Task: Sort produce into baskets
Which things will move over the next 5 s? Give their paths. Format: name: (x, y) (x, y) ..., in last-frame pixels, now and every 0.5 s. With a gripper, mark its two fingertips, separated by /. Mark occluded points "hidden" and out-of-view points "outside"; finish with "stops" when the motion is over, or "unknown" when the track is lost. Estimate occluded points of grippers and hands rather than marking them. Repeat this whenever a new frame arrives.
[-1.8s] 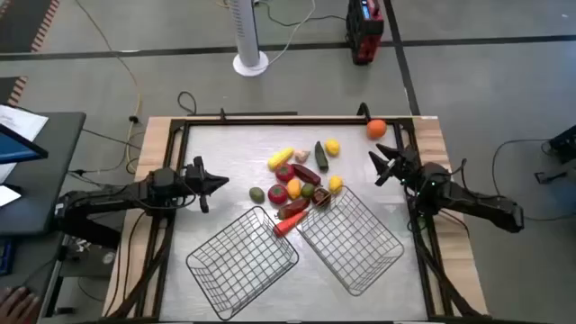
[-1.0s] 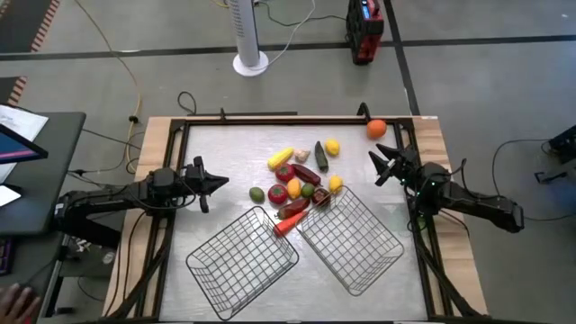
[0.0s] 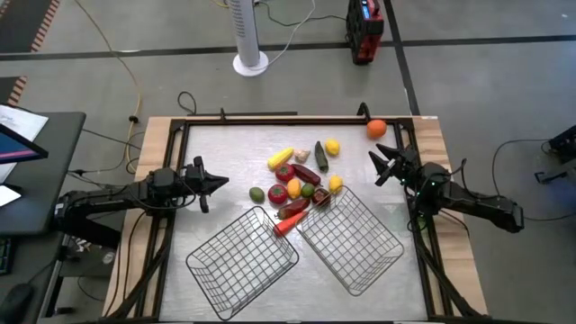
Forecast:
robot's left gripper: (229, 181)/(229, 181) (229, 181)/(229, 181) (229, 181)/(229, 181) (229, 177)/(229, 177) (226, 190)/(226, 190) (211, 160)/(211, 160) (228, 152)/(228, 152) (244, 148)/(244, 148) (239, 145)/(239, 145) (240, 149)/(240, 149) (240, 150)/(240, 150)
robot's right gripper: (369, 152)/(377, 144) (369, 152)/(377, 144) (369, 152)/(377, 144) (369, 152)/(377, 144) (371, 149)/(376, 145) (371, 148)/(375, 147) (358, 164)/(361, 159) (334, 160)/(342, 155) (323, 163)/(332, 155) (316, 163)/(325, 156) (316, 166)/(325, 158)

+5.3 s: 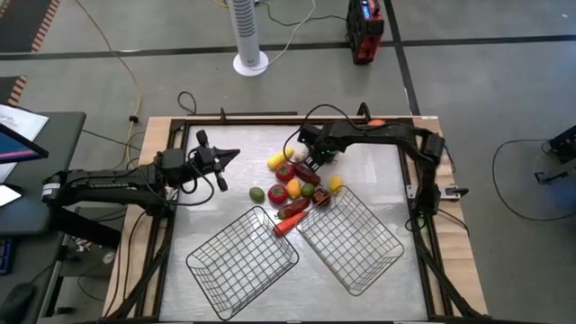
dark green cucumber: (323, 156) (324, 156) (324, 156) (324, 156) (325, 158) (324, 160) (323, 163) (322, 166) (315, 198) (326, 222) (335, 237)
robot's right gripper: (319, 157)/(329, 149) (317, 153)/(325, 143) (314, 159)/(318, 145) (312, 162)/(318, 144) (315, 164)/(320, 148) (317, 163)/(320, 151) (316, 158)/(317, 151) (311, 153)/(314, 145) (322, 191)/(326, 183) (333, 235)/(334, 225) (336, 245)/(339, 235)

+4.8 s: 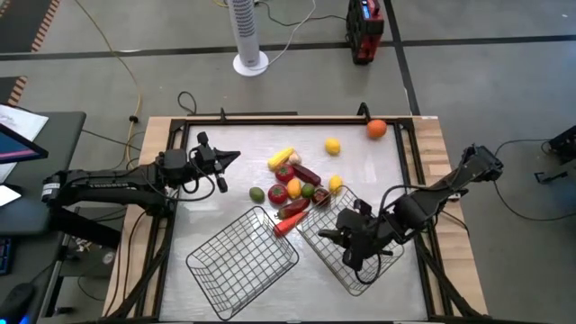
dark green cucumber: (332, 236) (340, 240) stops
purple eggplant: (305, 175) (305, 175) (305, 175) (305, 175) (305, 175) (307, 175) (309, 176) (311, 167) hidden hidden (343, 220)
yellow lemon: (335, 184) (335, 184) (335, 184) (335, 184) (335, 184) (335, 184) (335, 184) (343, 183) hidden hidden (355, 164)
robot's left gripper: (240, 152)/(240, 152) (245, 166)/(245, 166) (246, 174)/(246, 174) (245, 168)/(245, 168) stops
robot's right gripper: (335, 242)/(337, 233) (341, 245)/(345, 236) (344, 240)/(352, 227) (332, 217)/(339, 202) (313, 179)/(319, 166) (304, 174)/(309, 161) (304, 183)/(308, 171) (307, 174)/(310, 166) (310, 181)/(312, 172) (332, 221)/(336, 208) (330, 199)/(336, 186)

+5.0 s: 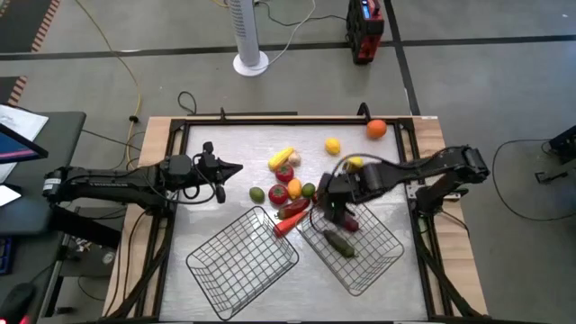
yellow lemon: (355, 164) (353, 164) (352, 164) (351, 164) hidden hidden hidden hidden (272, 217) (267, 224) (263, 230)
robot's right gripper: (330, 199)/(336, 186) (344, 159)/(350, 148) (357, 165)/(355, 153) (361, 168)/(356, 154) (362, 171)/(351, 153) (360, 169)/(352, 156) (350, 156)/(344, 145) (294, 182)/(291, 165) (265, 239)/(261, 222) (267, 246)/(262, 225) (290, 204)/(288, 183)

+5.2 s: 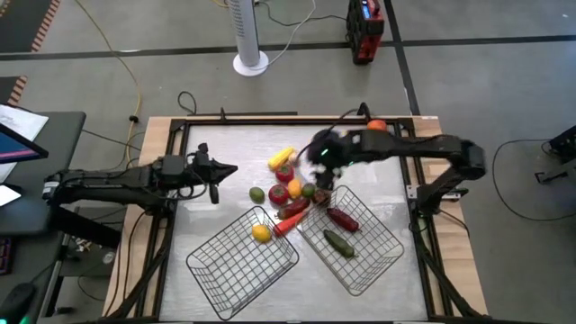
green avocado: (256, 194) (256, 194) hidden hidden hidden hidden (262, 176) (261, 223) (251, 248) (240, 268) (228, 288)
robot's left gripper: (238, 167)/(238, 167) (249, 165)/(251, 170) (260, 178)/(258, 192) (264, 188)/(260, 202) (261, 188)/(256, 201) (261, 186)/(259, 196) (263, 172)/(262, 184) (267, 225)/(263, 239) (265, 216)/(264, 235) (269, 161)/(272, 176) (274, 149)/(279, 161)
robot's right gripper: (312, 175)/(315, 156) (330, 151)/(339, 136) (323, 164)/(329, 146) (322, 166)/(328, 148) (321, 166)/(327, 148) (320, 167)/(325, 148) (320, 166)/(325, 148) (319, 165)/(325, 147) (319, 166)/(324, 148) (322, 155)/(328, 138) (323, 150)/(330, 133)

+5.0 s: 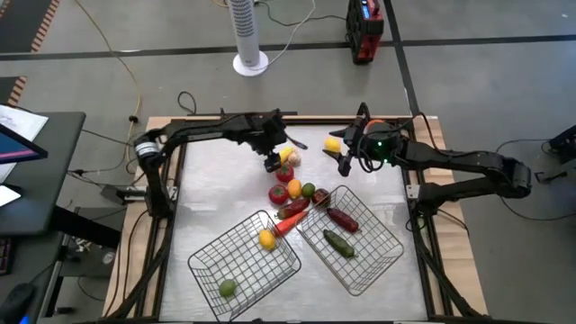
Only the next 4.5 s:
yellow corn cob: (280, 158) (280, 158) (280, 158) (279, 153) (277, 147) (281, 181) (262, 235) (262, 238) (281, 217) (316, 198)
robot's left gripper: (274, 149)/(279, 161) (281, 146)/(287, 157) (278, 152)/(284, 162) (275, 157)/(278, 165) (273, 145)/(276, 153) (267, 180)/(268, 190) (253, 233)/(253, 243) (253, 237)/(252, 247) (277, 213)/(277, 225) (314, 196)/(314, 206)

